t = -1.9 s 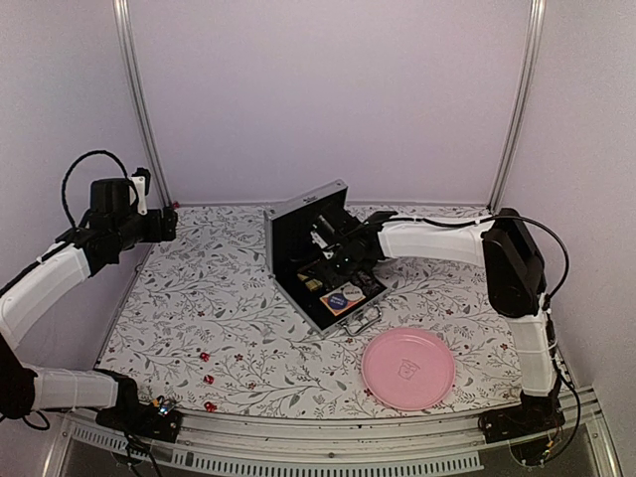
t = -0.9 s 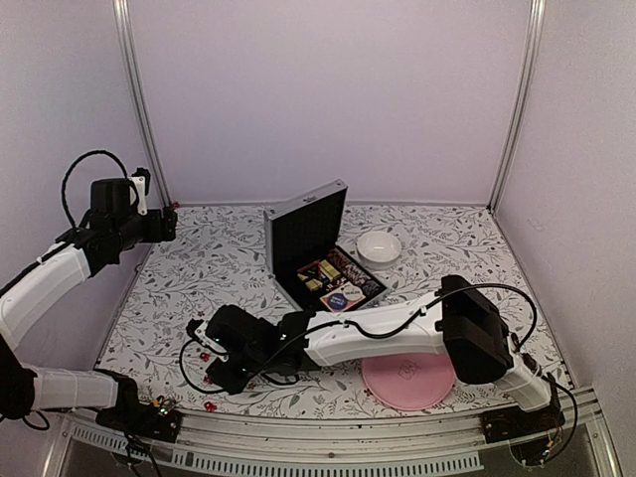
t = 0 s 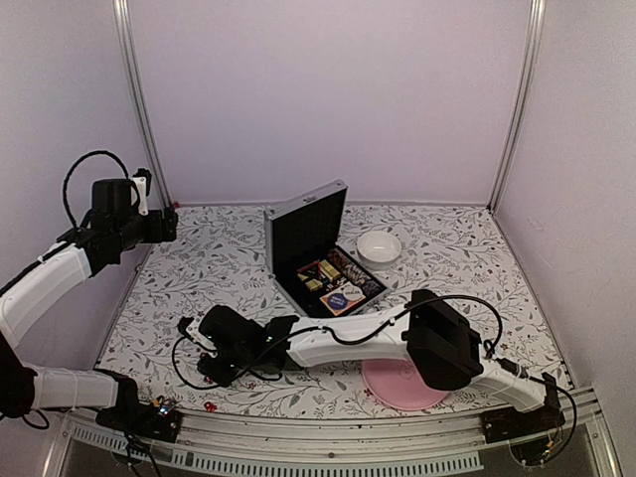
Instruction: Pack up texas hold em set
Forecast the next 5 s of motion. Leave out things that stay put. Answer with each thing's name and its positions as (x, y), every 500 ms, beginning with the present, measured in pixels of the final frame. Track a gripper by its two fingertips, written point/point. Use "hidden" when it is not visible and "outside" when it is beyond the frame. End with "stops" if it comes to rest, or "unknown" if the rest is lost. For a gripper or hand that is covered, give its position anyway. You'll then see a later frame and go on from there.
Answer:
robot's right gripper: (202, 368)/(213, 353) (203, 364)/(213, 351) (202, 361)/(209, 351) (209, 351)/(213, 346) (297, 255)/(302, 252) (320, 280)/(324, 278) (320, 292)/(324, 290) (318, 293)/(322, 290) (321, 292)/(326, 290) stops

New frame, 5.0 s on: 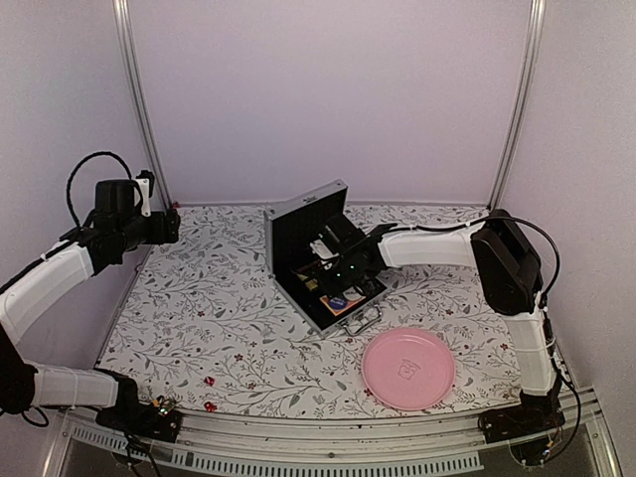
robot's left gripper: (143, 221)/(180, 220) (143, 221)/(180, 220) (144, 221)/(180, 220) (144, 221)/(180, 220) (144, 221)/(180, 220) (144, 221)/(180, 220) (144, 221)/(180, 220) (144, 221)/(180, 220) (144, 221)/(180, 220) (144, 221)/(180, 220) (155, 170)/(190, 164)
robot's right gripper: (323, 289)/(327, 286) (315, 280)/(319, 277) (327, 283)/(331, 280) (327, 286)/(332, 284) (324, 287)/(334, 282) (324, 287)/(340, 277) (322, 290)/(343, 275) (324, 290)/(345, 274) (321, 291)/(346, 273) (307, 268)/(335, 252) (262, 318)/(285, 296)

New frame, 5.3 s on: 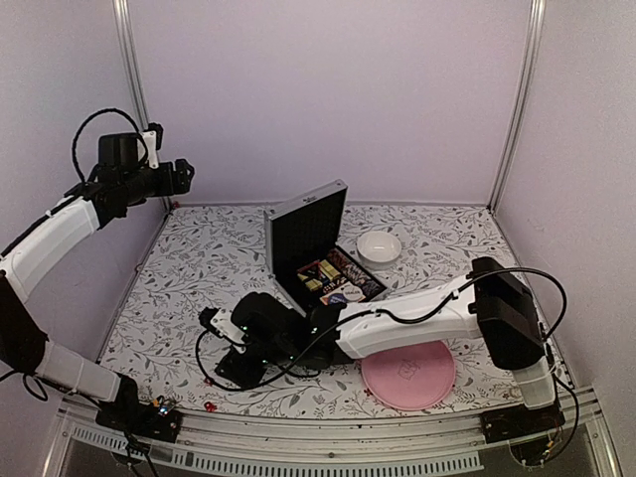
red die: (209, 381) (209, 381) hidden hidden hidden hidden hidden hidden hidden (319, 293) hidden
robot's right gripper: (218, 370)/(233, 349) (212, 388)/(222, 370) (208, 389)/(216, 373) (206, 384)/(210, 374) (213, 367)/(216, 362) (309, 256)/(314, 253) (320, 290)/(325, 288) (320, 288)/(325, 286) (320, 289)/(326, 286) (317, 286)/(328, 282) (318, 291)/(335, 282)

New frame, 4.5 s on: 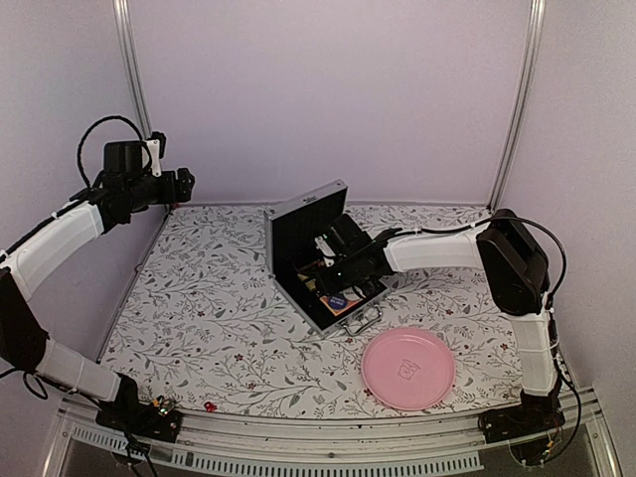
robot's right gripper: (317, 286)/(329, 282) (318, 291)/(335, 282) (316, 291)/(335, 281) (319, 290)/(338, 280) (312, 290)/(335, 277) (273, 286)/(296, 267) (245, 365)/(263, 340) (221, 381)/(238, 360) (208, 413)/(219, 392) (206, 410)/(212, 396) (208, 404)/(211, 398)

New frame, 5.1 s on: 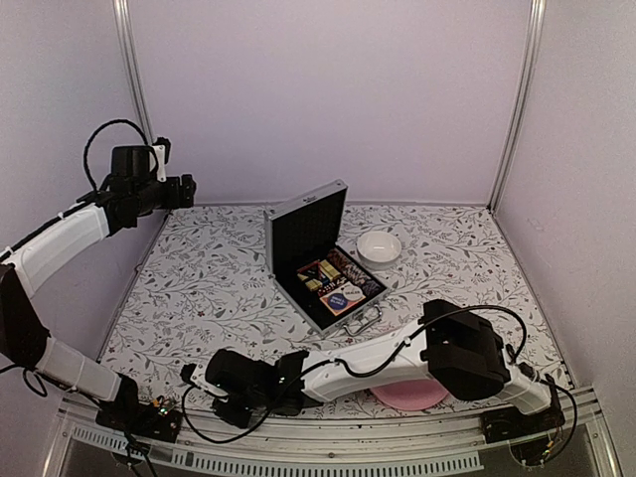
robot's right gripper: (215, 405)/(218, 399) (226, 349)/(230, 344) (285, 336)/(289, 332) (322, 303)/(327, 301) (339, 294)/(344, 292) (312, 285)/(317, 284) (313, 294)/(318, 292) (315, 293)/(320, 291) (314, 291)/(319, 289) (316, 290)/(321, 288) (314, 291)/(325, 287)

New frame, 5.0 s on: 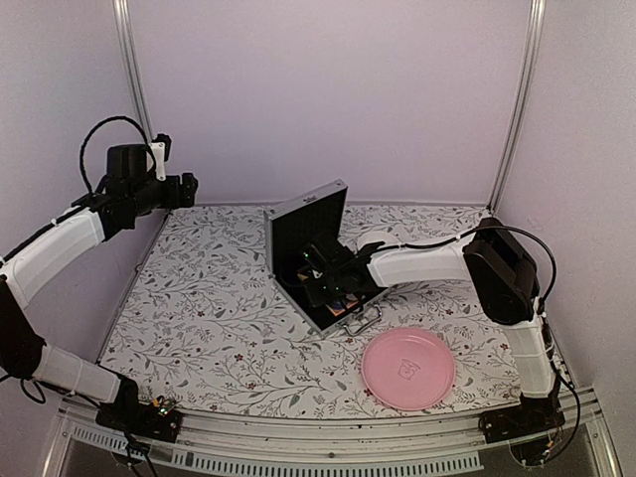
aluminum poker case: (323, 261) (323, 261) (323, 261) (323, 261) (323, 261) (323, 261) (324, 263) (327, 267) (333, 286) stops
robot's left gripper: (161, 184)/(197, 184) (161, 184)/(197, 184) (161, 184)/(197, 184) (157, 180)/(194, 179) (162, 174)/(199, 174) (222, 191)/(251, 192) (264, 198)/(290, 198) (278, 225)/(306, 227) (309, 282)/(339, 292) (318, 267)/(352, 269) (318, 277)/(344, 278)
robot's right gripper: (314, 291)/(324, 287) (314, 291)/(328, 286) (312, 279)/(328, 274) (327, 280)/(349, 273) (369, 284)/(397, 278) (410, 266)/(435, 268) (410, 273)/(432, 277) (410, 273)/(431, 277) (417, 260)/(438, 258) (408, 275)/(432, 279) (391, 298)/(410, 305)

